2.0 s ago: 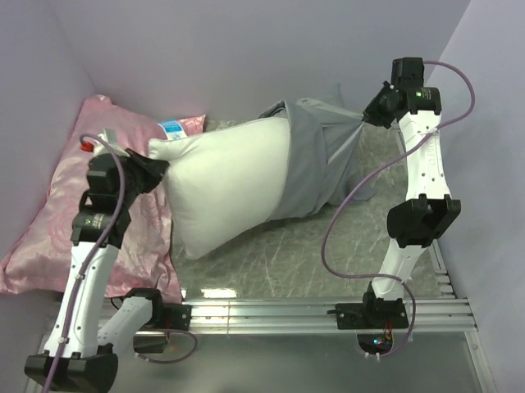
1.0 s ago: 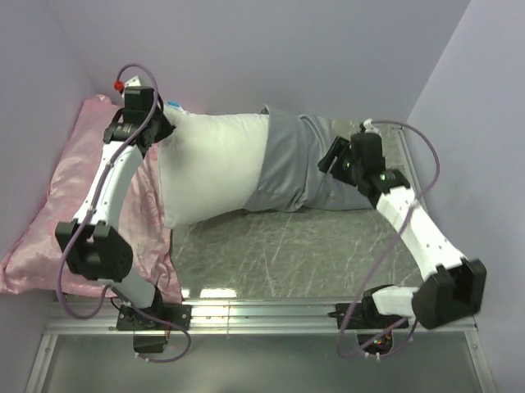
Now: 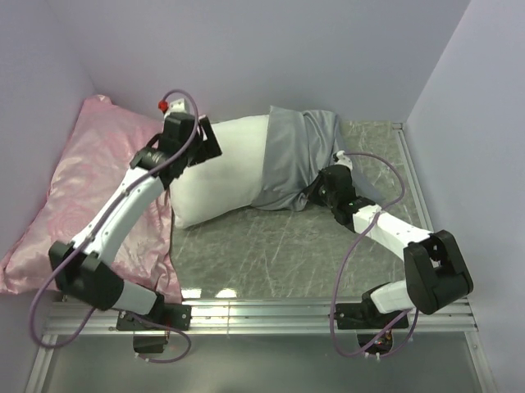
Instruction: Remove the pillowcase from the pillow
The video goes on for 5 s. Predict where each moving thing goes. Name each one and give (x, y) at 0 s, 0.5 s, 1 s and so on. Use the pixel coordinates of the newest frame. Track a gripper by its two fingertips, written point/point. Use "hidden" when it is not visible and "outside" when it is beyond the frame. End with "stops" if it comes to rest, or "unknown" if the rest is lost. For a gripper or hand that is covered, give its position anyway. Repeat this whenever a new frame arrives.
white pillow: (247, 165) (244, 163) (248, 156) (258, 160) (259, 159) (264, 153) (269, 143) (264, 143) (263, 144) (261, 142) (254, 131)
grey pillowcase: (304, 160) (304, 157) (305, 150) (316, 159) (318, 158) (325, 156) (333, 150) (321, 148) (319, 148) (323, 144) (333, 129)
robot's left gripper: (191, 156)/(217, 148) (221, 192)/(250, 192) (221, 197)/(249, 206) (237, 164)/(259, 184) (241, 167)/(253, 192) (246, 166)/(246, 166) (233, 118)/(233, 118) (230, 119)/(230, 119) (230, 123)/(230, 123) (230, 121)/(230, 121) (213, 110)/(213, 110)
robot's right gripper: (305, 191)/(305, 191) (306, 186)/(306, 186) (315, 152)/(315, 152) (320, 145)/(320, 145) (323, 142)/(323, 142) (328, 138)/(328, 138) (365, 119)/(366, 119) (351, 120)/(373, 131) (347, 148)/(369, 159) (363, 139)/(363, 139) (421, 106)/(421, 106)

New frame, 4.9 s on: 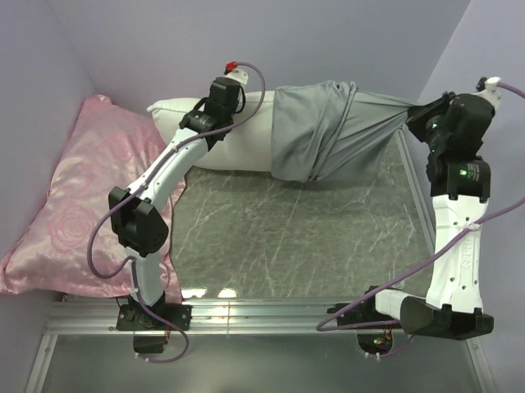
white pillow: (253, 133) (260, 122) (256, 131) (255, 145) (256, 140) (257, 138) (259, 137) (266, 130) (277, 131) stops
grey pillowcase: (332, 131) (337, 115) (329, 128) (317, 156) (317, 153) (317, 150) (318, 146) (337, 133) (356, 133) (376, 133) (399, 135)
robot's left gripper: (215, 111)/(215, 111) (205, 108)/(205, 108) (204, 112)/(204, 112) (214, 119)/(214, 119) (218, 114)/(218, 114) (219, 112)/(219, 112) (220, 112)/(220, 112) (221, 109)/(221, 109) (226, 109)/(226, 109) (229, 109)/(229, 109) (219, 109)/(219, 109)
robot's right gripper: (414, 110)/(414, 110) (465, 92)/(465, 92) (444, 91)/(444, 91) (357, 153)/(364, 159) (363, 146)/(382, 162) (317, 190)/(337, 201) (328, 182)/(328, 182) (380, 150)/(380, 150) (415, 136)/(415, 136) (442, 126)/(442, 126) (479, 113)/(479, 113)

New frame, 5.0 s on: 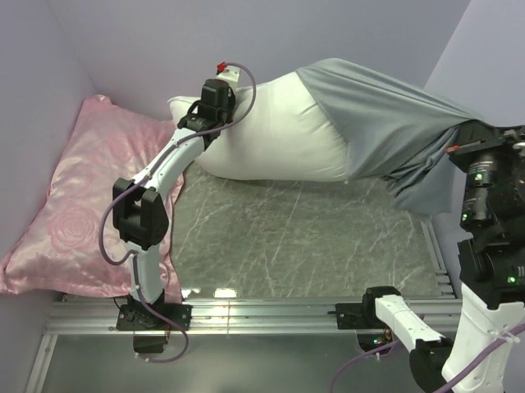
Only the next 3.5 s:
white pillow: (280, 129) (255, 142) (260, 156) (262, 172) stops
grey pillowcase: (394, 130) (459, 200) (389, 164) (417, 133) (386, 198) (371, 207) (369, 214) (369, 215)
robot's left gripper: (221, 109)/(221, 109) (215, 118)/(215, 118) (225, 150)/(225, 150) (231, 189)/(231, 189) (226, 200)/(236, 198) (226, 173)/(240, 171) (217, 175)/(233, 173) (205, 179)/(222, 178)
robot's right gripper: (472, 116)/(472, 116) (517, 99)/(517, 99) (414, 95)/(414, 95) (470, 58)/(470, 58) (405, 113)/(405, 113) (382, 142)/(385, 146) (347, 171)/(369, 187) (342, 173)/(366, 185)

